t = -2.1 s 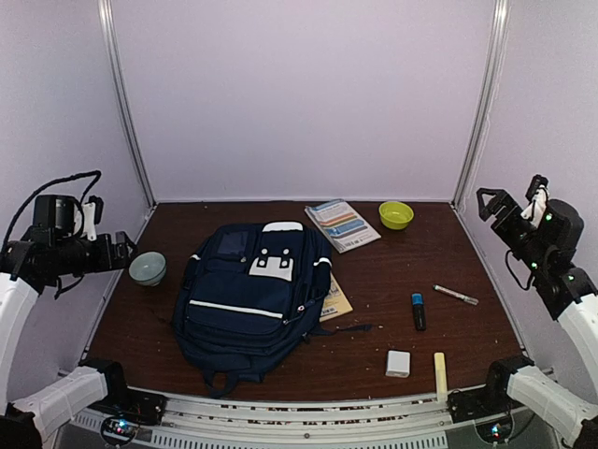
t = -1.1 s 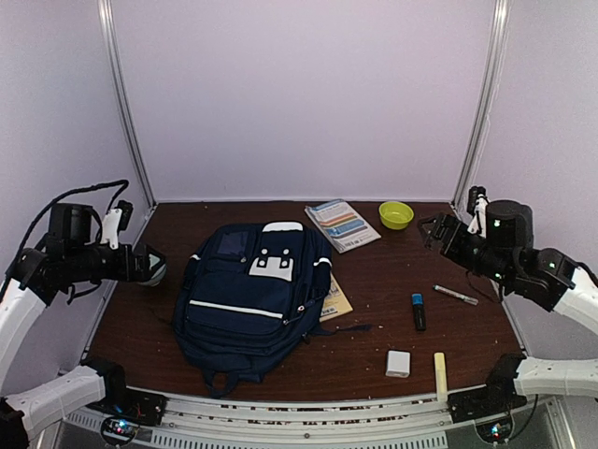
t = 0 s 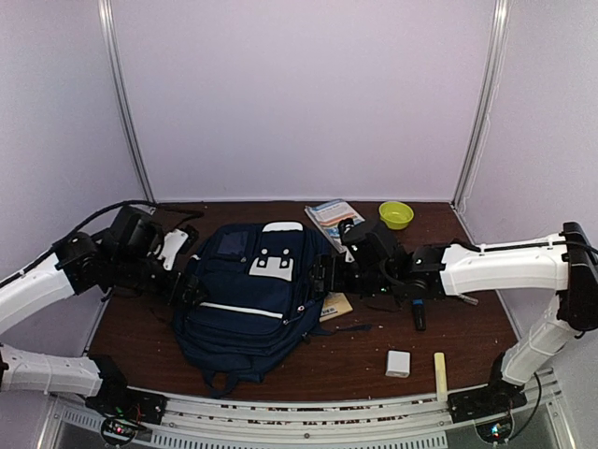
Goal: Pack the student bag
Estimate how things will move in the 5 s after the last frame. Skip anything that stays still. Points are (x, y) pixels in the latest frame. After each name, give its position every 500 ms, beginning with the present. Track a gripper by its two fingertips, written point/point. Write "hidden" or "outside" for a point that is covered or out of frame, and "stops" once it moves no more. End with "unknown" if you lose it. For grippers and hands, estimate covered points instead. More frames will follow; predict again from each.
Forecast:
navy blue backpack: (252, 299) (252, 299) (252, 299) (252, 298) (251, 295) (250, 292) (247, 288) (244, 285) stops
left gripper: (197, 305)/(206, 294) (244, 335)/(258, 321) (258, 347)/(274, 334) (259, 339)/(276, 326) (255, 325)/(273, 312) (251, 311)/(270, 299) (240, 296)/(255, 287) (230, 283)/(240, 276) (222, 272)/(228, 268) stops
right gripper: (311, 268)/(316, 295) (323, 288)/(326, 313) (338, 269)/(348, 293) (344, 270)/(359, 296) (341, 285)/(361, 312) (337, 299)/(363, 329) (325, 309)/(351, 339) (313, 317)/(340, 345) (302, 322)/(329, 350) (293, 316)/(320, 349) (286, 309)/(313, 347)

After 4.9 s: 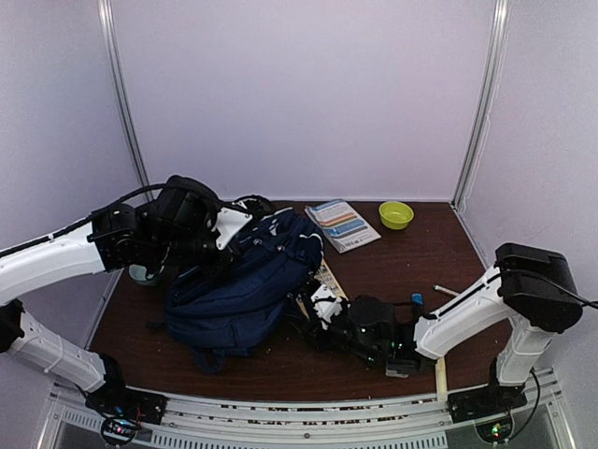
navy blue backpack: (242, 283) (241, 283) (239, 284) (240, 287) (242, 287) (242, 287) (243, 288) (243, 288) (243, 288) (250, 285) (260, 283)
right gripper: (286, 311)/(313, 347) (285, 300)/(311, 347) (280, 304)/(311, 352) (268, 312)/(308, 363) (266, 314)/(311, 368) (265, 319)/(302, 365) (262, 331)/(296, 375) (264, 324)/(295, 372) (267, 317)/(294, 370) (282, 308)/(310, 363) (300, 306)/(329, 361)

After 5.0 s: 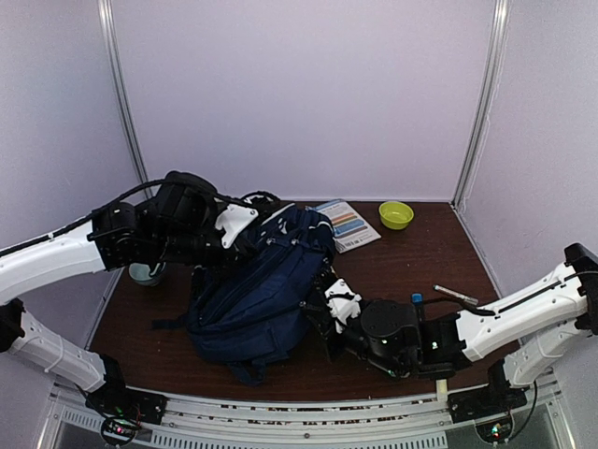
navy blue backpack: (261, 283) (253, 291) (262, 287) (275, 297) (280, 297) (281, 298) (282, 298) (284, 298) (286, 299) stops
left gripper: (234, 269)/(239, 265) (237, 272)/(243, 267) (243, 270)/(249, 265) (279, 280)/(284, 274) (281, 321)/(287, 314) (292, 327)/(297, 321) (299, 323)/(304, 318) (313, 321)/(318, 317) (320, 318)/(324, 314) (325, 315)/(329, 311) (329, 311)/(333, 307)
right gripper: (302, 305)/(331, 361) (280, 313)/(310, 367) (291, 314)/(322, 368) (333, 307)/(360, 363) (342, 301)/(368, 358) (344, 302)/(370, 359) (346, 303)/(372, 359) (343, 308)/(368, 365) (342, 314)/(367, 369) stops

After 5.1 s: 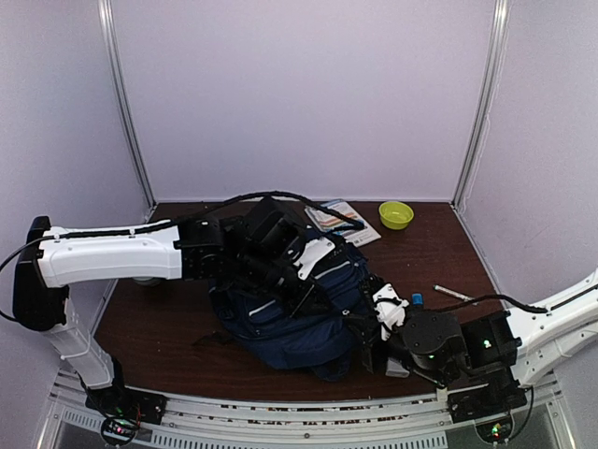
navy blue backpack: (290, 298) (291, 297) (291, 299) (296, 302) (303, 302) stops
left gripper: (330, 311)/(334, 307) (333, 308)/(336, 304) (338, 301)/(342, 296) (326, 308)/(332, 300) (290, 339)/(298, 330) (277, 354)/(285, 346) (277, 361)/(284, 353) (277, 359)/(284, 353) (278, 357)/(283, 352) (276, 351)/(280, 346) (277, 349)/(281, 344)
right gripper: (345, 314)/(371, 371) (346, 311)/(372, 370) (347, 315)/(378, 375) (354, 314)/(386, 375) (361, 307)/(391, 370) (361, 306)/(390, 369) (359, 306)/(388, 369) (349, 307)/(380, 369) (340, 308)/(373, 369) (347, 311)/(381, 372) (335, 315)/(371, 376)

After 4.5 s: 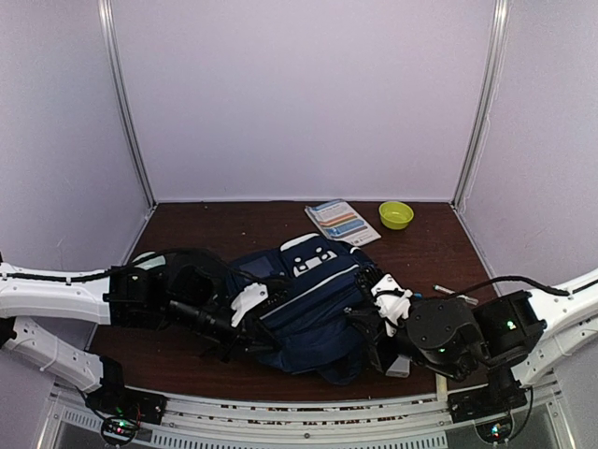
navy blue backpack: (302, 305) (302, 304) (302, 304) (303, 304) (307, 309) (313, 311) (312, 311) (311, 311) (312, 310) (313, 308) (315, 304)
left gripper: (276, 351)/(280, 346) (277, 349)/(281, 344) (278, 347)/(282, 342) (277, 345)/(281, 341) (279, 302)/(290, 294) (282, 355)/(293, 346) (289, 366)/(300, 356) (298, 376)/(308, 367) (305, 380)/(313, 371) (308, 379)/(315, 371) (306, 355)/(311, 349)
right gripper: (347, 311)/(381, 372) (335, 315)/(371, 376) (323, 319)/(361, 380) (311, 324)/(341, 385) (337, 344)/(368, 396) (345, 353)/(375, 399) (357, 357)/(380, 399) (363, 358)/(383, 398) (366, 356)/(385, 397) (370, 354)/(388, 396) (368, 349)/(387, 394)

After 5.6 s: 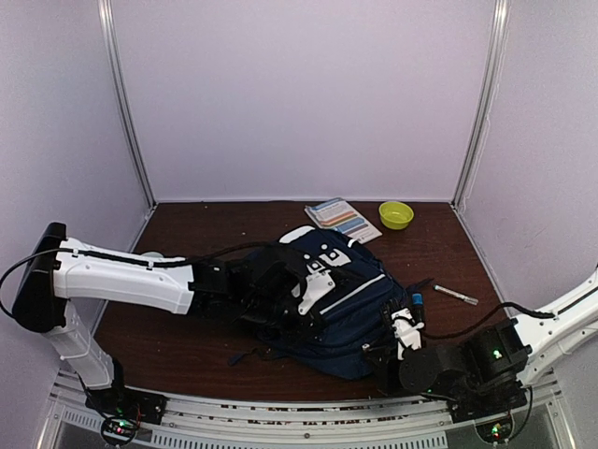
navy blue backpack: (321, 303) (322, 302) (322, 300) (323, 296) (323, 292) (322, 291) (322, 293) (320, 295) (309, 299) (286, 300) (275, 301)
left gripper: (318, 339)/(321, 334) (322, 331)/(326, 327) (326, 324)/(330, 319) (323, 309)/(326, 304) (328, 299)/(332, 294) (329, 292)/(332, 288) (326, 290)/(330, 285) (321, 291)/(325, 286) (302, 295)/(306, 290) (261, 289)/(265, 284) (246, 306)/(250, 300)
right gripper: (364, 348)/(384, 396) (352, 350)/(375, 399) (340, 353)/(365, 402) (328, 347)/(353, 399) (319, 343)/(343, 397) (304, 335)/(323, 392) (293, 337)/(306, 394) (290, 339)/(307, 391) (306, 330)/(338, 378) (342, 302)/(366, 346) (362, 275)/(375, 310)

